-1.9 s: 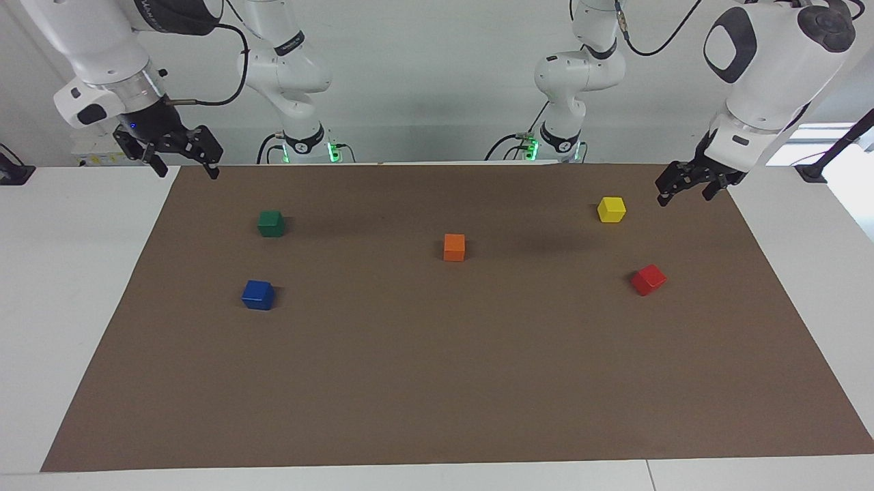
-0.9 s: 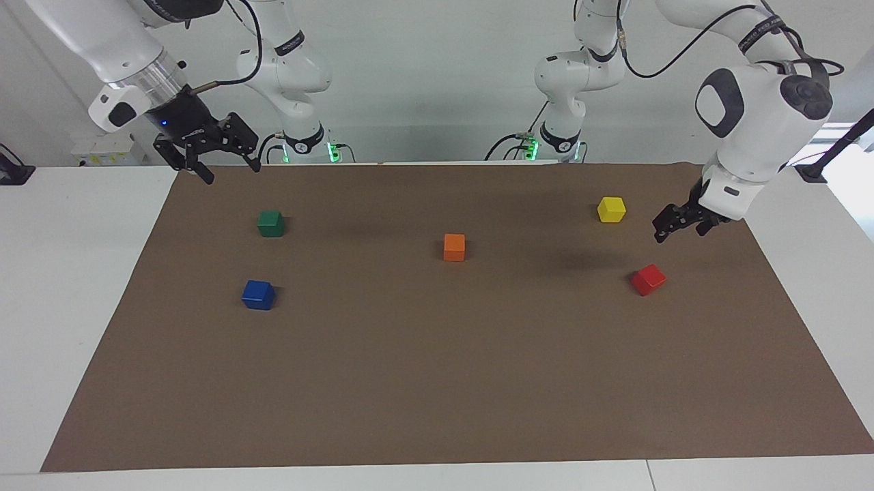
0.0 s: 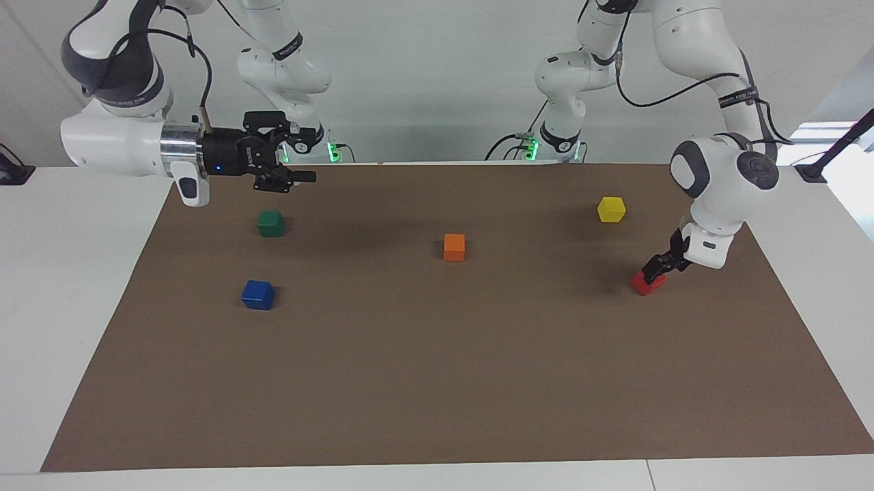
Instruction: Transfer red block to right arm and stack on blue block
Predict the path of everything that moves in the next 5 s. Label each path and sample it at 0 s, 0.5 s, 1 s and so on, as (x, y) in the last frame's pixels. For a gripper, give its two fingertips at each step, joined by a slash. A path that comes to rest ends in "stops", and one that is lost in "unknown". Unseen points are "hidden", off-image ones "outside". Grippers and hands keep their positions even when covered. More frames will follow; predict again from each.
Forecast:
red block: (649, 280) (649, 280) (649, 278) (618, 260) (569, 227) (510, 199) (456, 180) (440, 188) (430, 190) stops
robot's left gripper: (649, 282)/(678, 269) (636, 289)/(665, 277) (634, 286)/(651, 279) (619, 273)/(629, 259) (564, 239)/(564, 222) (509, 211)/(505, 189) (447, 197)/(440, 175) (436, 206)/(428, 185) (429, 208)/(420, 188) (421, 208)/(411, 188) (422, 209)/(411, 190)
robot's right gripper: (317, 175)/(318, 135) (344, 166)/(316, 130) (388, 188)/(357, 159) (408, 195)/(377, 169) (427, 202)/(399, 178) (436, 206)/(410, 183) (443, 205)/(417, 184) (443, 206)/(417, 184) (442, 207)/(417, 186) stops

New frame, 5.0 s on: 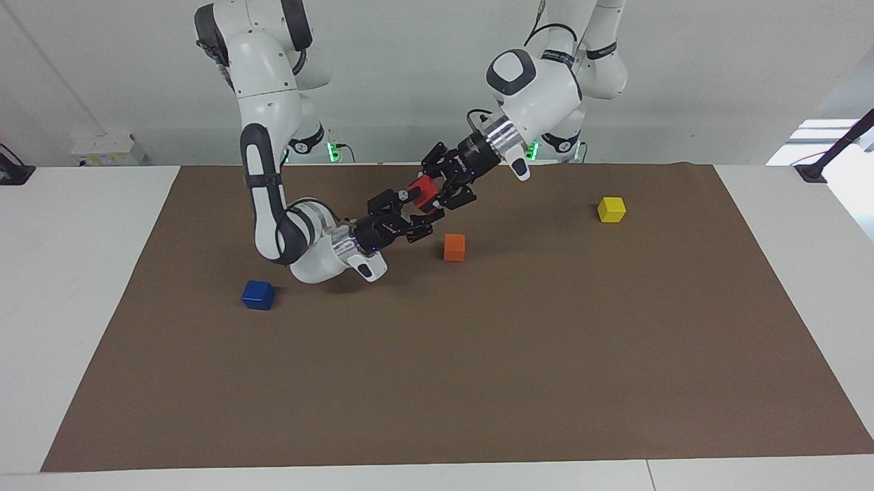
red block: (425, 191) (425, 191) (430, 198) (434, 205) (407, 215) (324, 220) (269, 244) (237, 273) (235, 285) (239, 283) (243, 285)
robot's left gripper: (422, 209)/(411, 190) (422, 209)/(412, 190) (440, 219)/(421, 188) (528, 239)/(505, 203) (586, 232)/(571, 202) (611, 228)/(622, 206) (627, 226)/(662, 216) (620, 226)/(657, 217) (639, 207)/(680, 198) (637, 205)/(677, 197) (658, 203)/(696, 195)
robot's right gripper: (443, 210)/(421, 191) (444, 208)/(430, 195) (446, 213)/(433, 199) (450, 219)/(438, 204) (421, 235)/(420, 219) (322, 239)/(336, 228) (234, 239)/(261, 238) (227, 294)/(254, 294) (222, 298)/(247, 299) (229, 295)/(254, 295) (233, 297)/(258, 297)

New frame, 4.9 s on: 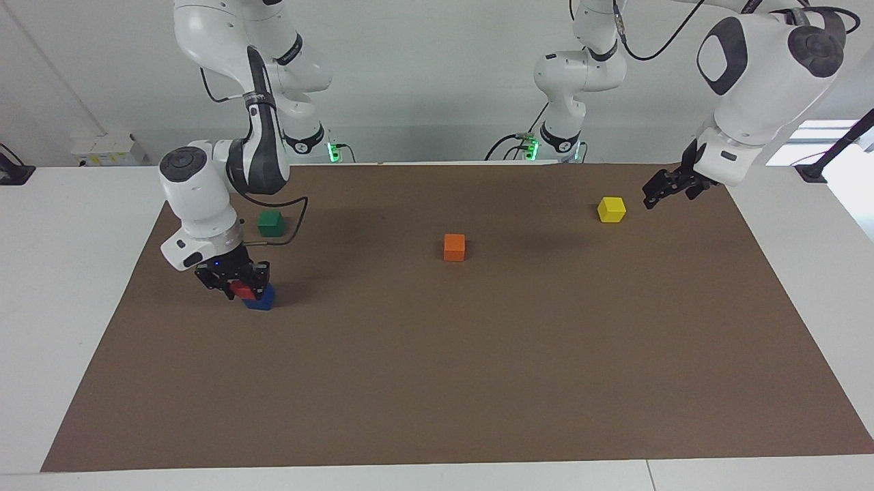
robot's left gripper: (650, 205)/(689, 196) (653, 205)/(693, 197) (650, 191)/(691, 184) (649, 185)/(689, 178) (651, 185)/(691, 178) stops
robot's right gripper: (233, 297)/(257, 297) (234, 298)/(258, 298) (235, 298)/(259, 298) (236, 299)/(260, 299) (237, 300)/(261, 299) (227, 297)/(268, 296) (216, 272)/(260, 272) (203, 205)/(251, 205) (192, 183)/(242, 183) stops

